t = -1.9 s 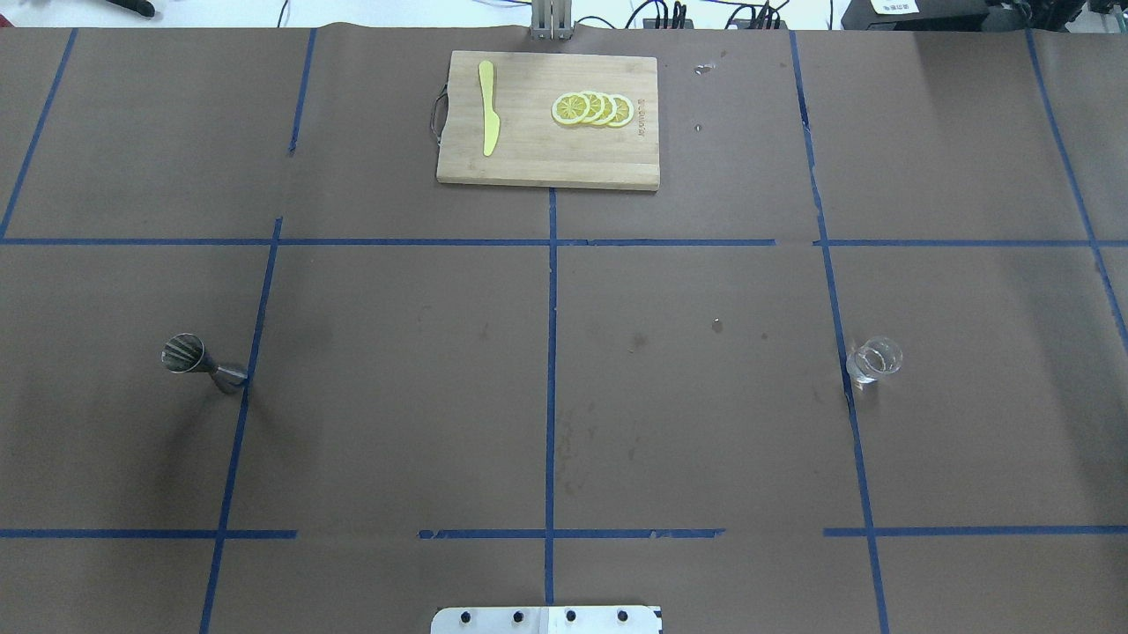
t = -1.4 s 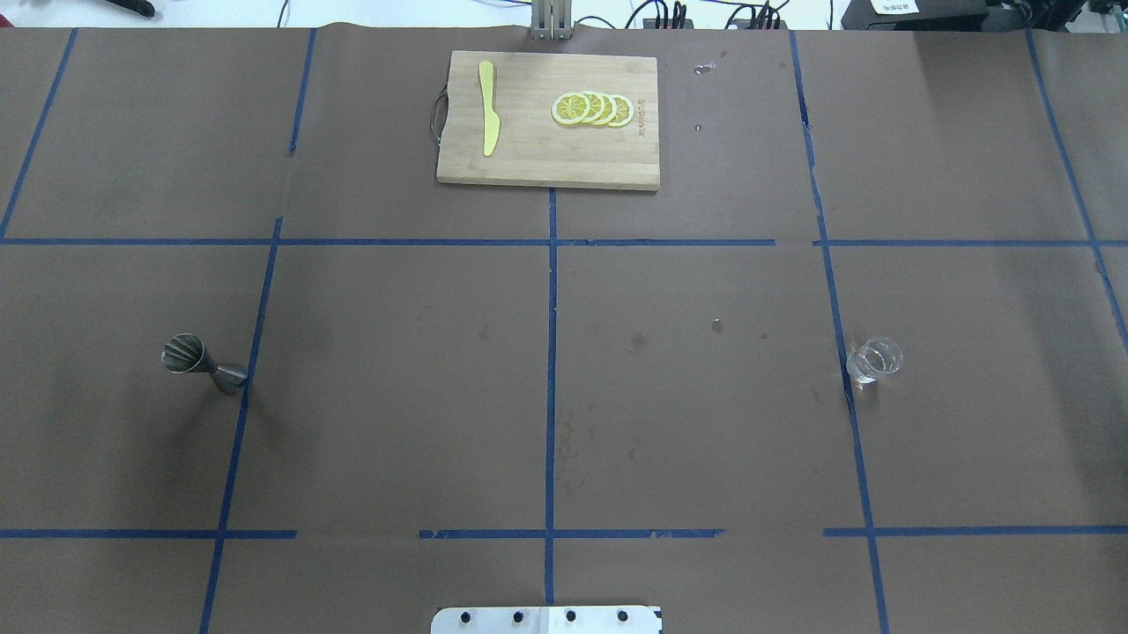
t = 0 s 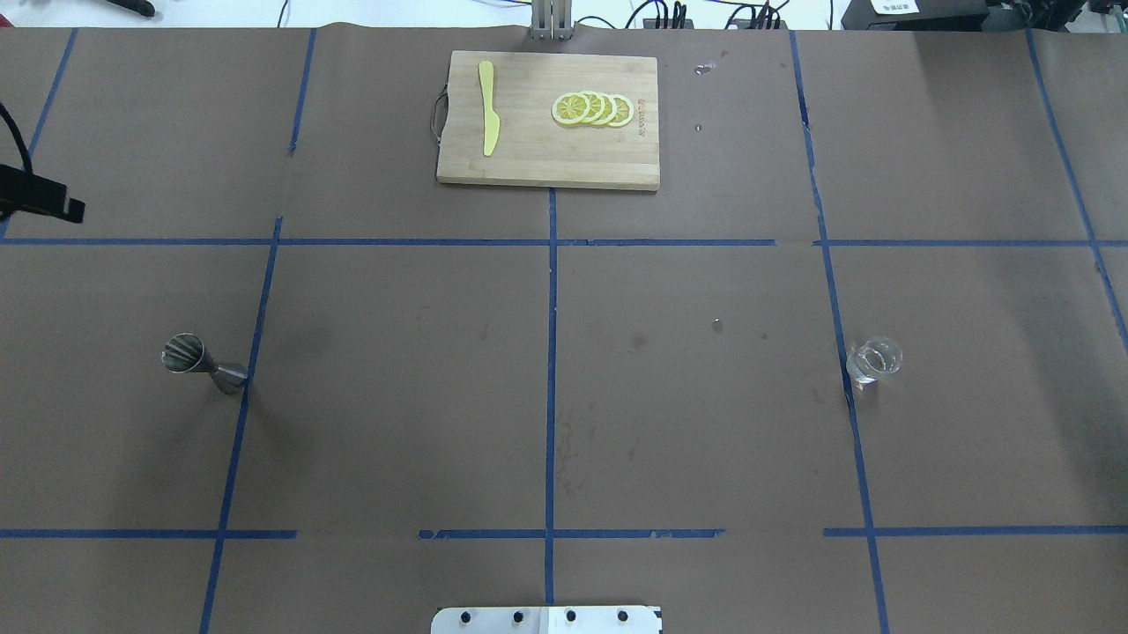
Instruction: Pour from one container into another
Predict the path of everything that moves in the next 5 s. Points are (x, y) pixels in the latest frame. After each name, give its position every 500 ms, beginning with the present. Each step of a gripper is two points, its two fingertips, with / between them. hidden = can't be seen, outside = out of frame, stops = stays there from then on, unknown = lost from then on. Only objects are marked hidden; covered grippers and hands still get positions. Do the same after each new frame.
robot's left gripper: outside/(72, 210) (110, 341)/(191, 326) (163, 426)/(243, 405) (155, 451)/(234, 432) (155, 424)/(228, 406) (146, 394)/(215, 379) (151, 390)/(220, 376) (177, 389)/(245, 376) (179, 384)/(244, 373) (189, 380)/(245, 370) (185, 363)/(234, 355)
robot's right gripper: outside outside outside outside outside outside outside (1018, 338)/(1093, 347) (945, 375)/(1018, 383) (931, 391)/(1003, 399) (929, 398)/(1001, 405)

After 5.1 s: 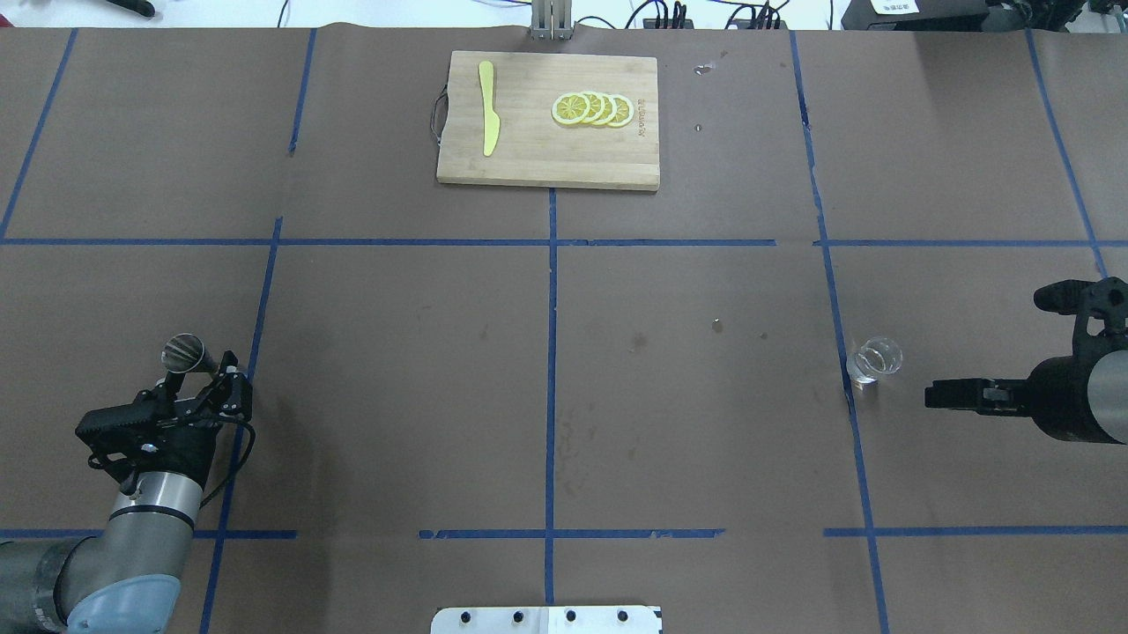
steel double-cone jigger: (204, 363) (204, 363) (204, 363) (204, 363) (214, 335) (214, 304) (228, 297) (245, 299) stops
robot's left gripper: (185, 362)/(233, 354) (190, 359)/(231, 352) (200, 354)/(237, 348) (201, 345)/(234, 339) (226, 326)/(241, 323) (233, 287)/(248, 286) (249, 282)/(264, 282) (268, 285)/(283, 287) stops
robot's right gripper: (928, 399)/(1000, 405) (926, 400)/(999, 406) (930, 401)/(1003, 407) (931, 401)/(1004, 408) (930, 402)/(1003, 408) (888, 421)/(961, 422) (882, 397)/(957, 395) (884, 375)/(956, 373) (881, 377)/(954, 369) (872, 385)/(941, 376) (854, 387)/(921, 377)

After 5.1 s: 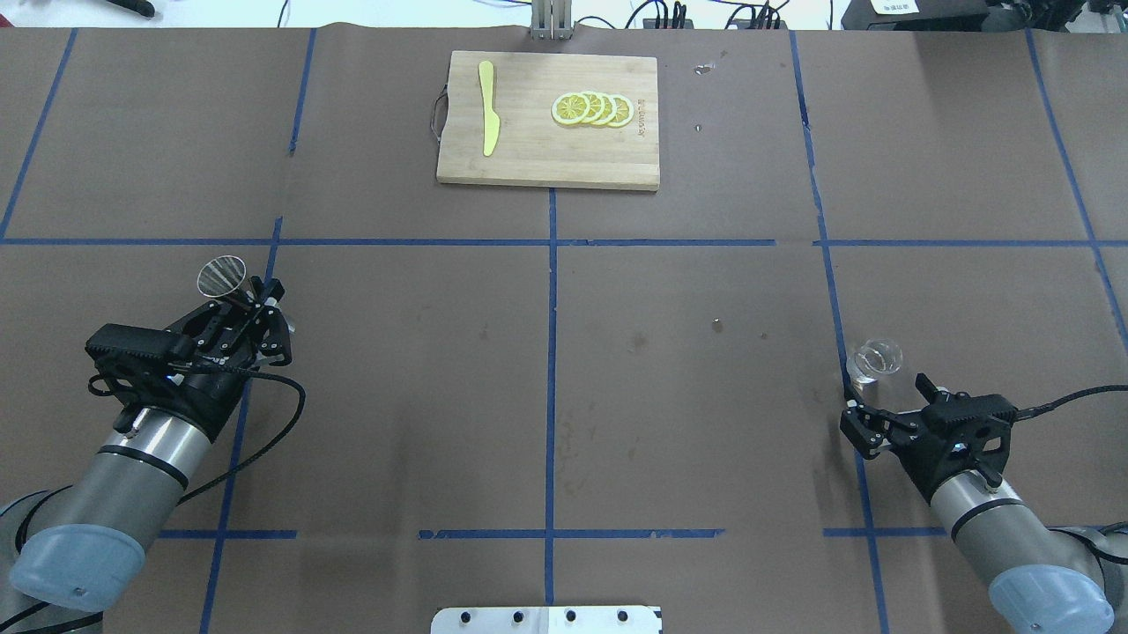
steel double-cone jigger: (243, 296) (243, 297) (243, 297) (243, 298) (244, 298) (245, 298) (245, 298) (245, 298) (246, 298) (260, 297) (347, 294)
small clear glass beaker: (872, 363) (872, 363) (872, 363) (872, 363) (872, 363) (872, 363) (872, 363) (871, 361) (870, 358) (866, 353) (850, 338)
robot's left gripper: (263, 280)/(279, 282) (262, 280)/(278, 282) (261, 280)/(277, 283) (260, 282)/(276, 284) (260, 282)/(275, 285) (262, 282)/(277, 284) (262, 281)/(278, 284) (261, 282)/(277, 285) (262, 283)/(277, 285) (264, 283)/(279, 285) (358, 276)/(374, 279)
robot's right gripper: (849, 388)/(915, 378) (849, 385)/(914, 373) (846, 368)/(912, 357) (849, 361)/(915, 351) (826, 357)/(890, 347) (829, 355)/(893, 346) (832, 354)/(896, 345) (837, 352)/(893, 343) (846, 347)/(880, 341) (834, 340)/(868, 335) (813, 326)/(848, 320)

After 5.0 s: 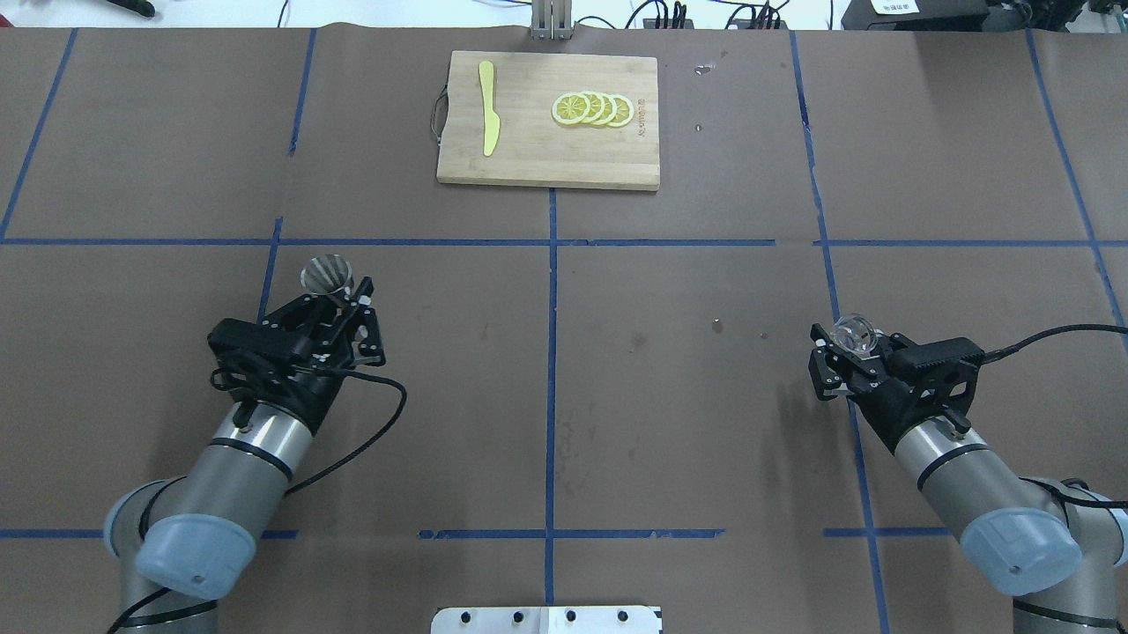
steel double-cone jigger: (340, 294) (452, 284) (507, 257) (532, 257) (556, 257) (569, 258) (577, 260) (590, 267) (603, 273) stops
small clear glass beaker: (851, 340) (824, 311) (771, 286) (749, 272) (727, 258) (697, 243) (670, 231) hidden hidden hidden hidden
robot's left gripper: (350, 277)/(365, 280) (468, 274)/(483, 281) (522, 254)/(536, 263) (548, 251)/(559, 261) (567, 262)/(577, 273) (579, 266)/(590, 276) (586, 267)/(596, 278) (602, 273)/(613, 284) (613, 277)/(623, 289) stops
robot's right gripper: (814, 327)/(849, 321) (788, 299)/(824, 287) (732, 279)/(768, 264) (698, 262)/(735, 240) (693, 259)/(729, 236) (669, 249)/(705, 223) (648, 237)/(684, 209) stops

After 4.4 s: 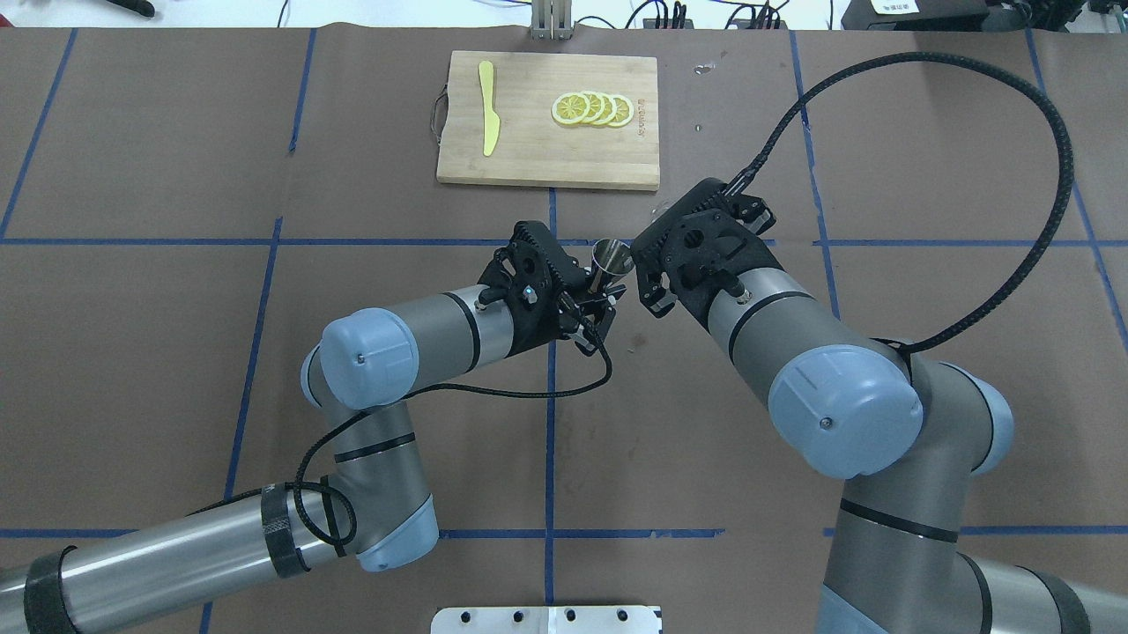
steel double-cone jigger: (604, 275) (604, 275) (604, 275) (604, 275) (604, 275) (604, 275) hidden hidden hidden hidden (585, 250)
robot's right gripper: (650, 233)/(684, 203) (651, 237)/(684, 206) (650, 240)/(682, 208) (640, 227)/(670, 193) (644, 220)/(673, 184) (646, 215)/(673, 178) (645, 217)/(669, 179) (643, 216)/(668, 178) (632, 215)/(659, 178) (624, 207)/(656, 172) (646, 185)/(685, 155)

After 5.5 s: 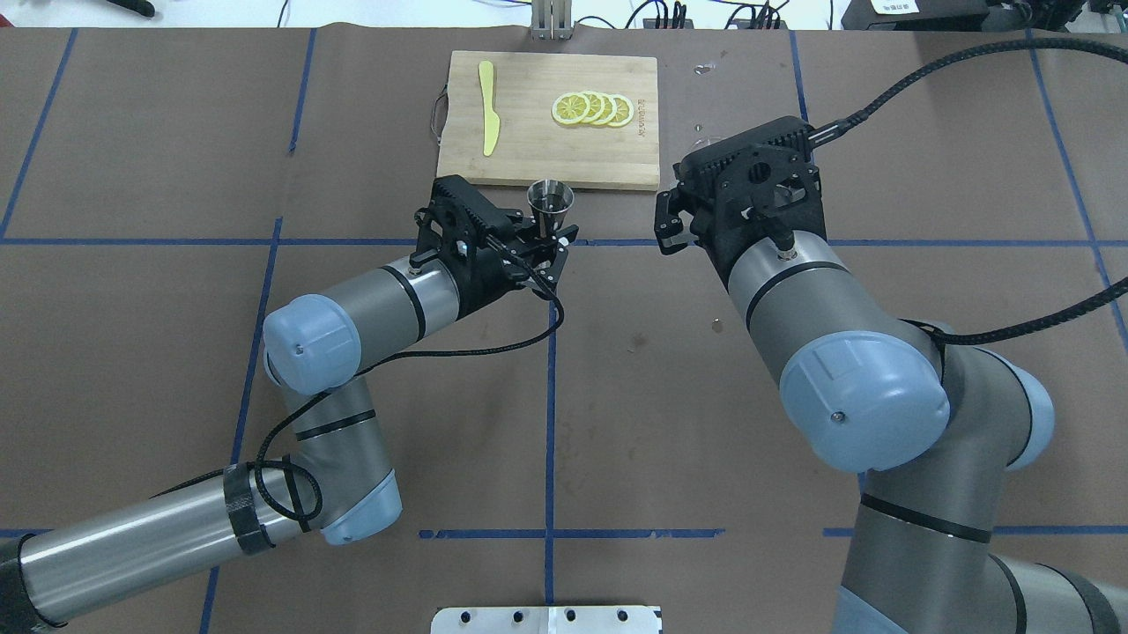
steel double-cone jigger: (550, 217) (451, 176) (330, 160) (244, 178) (204, 196) (174, 215) (169, 227) (170, 247) (181, 266) (188, 277) (192, 285)
small clear glass beaker: hidden (763, 200) (821, 236) (861, 256) (871, 264) (876, 286) (889, 297) (893, 305) (892, 306) (888, 313) (885, 317)
robot's left gripper: (566, 219)/(577, 229) (472, 168)/(486, 175) (348, 148)/(363, 152) (261, 166)/(275, 166) (219, 184)/(234, 183) (187, 204)/(203, 204) (180, 220)/(195, 218) (181, 243)/(195, 238) (189, 261)/(203, 257) (199, 271)/(213, 267) (207, 282)/(221, 278)
robot's right gripper: (679, 169)/(725, 151) (726, 187)/(772, 179) (788, 223)/(833, 218) (833, 246)/(876, 248) (839, 255)/(880, 260) (845, 271)/(885, 276) (857, 284)/(896, 288) (859, 289)/(897, 293) (856, 292)/(894, 296) (852, 298)/(890, 301) (848, 303)/(886, 306)

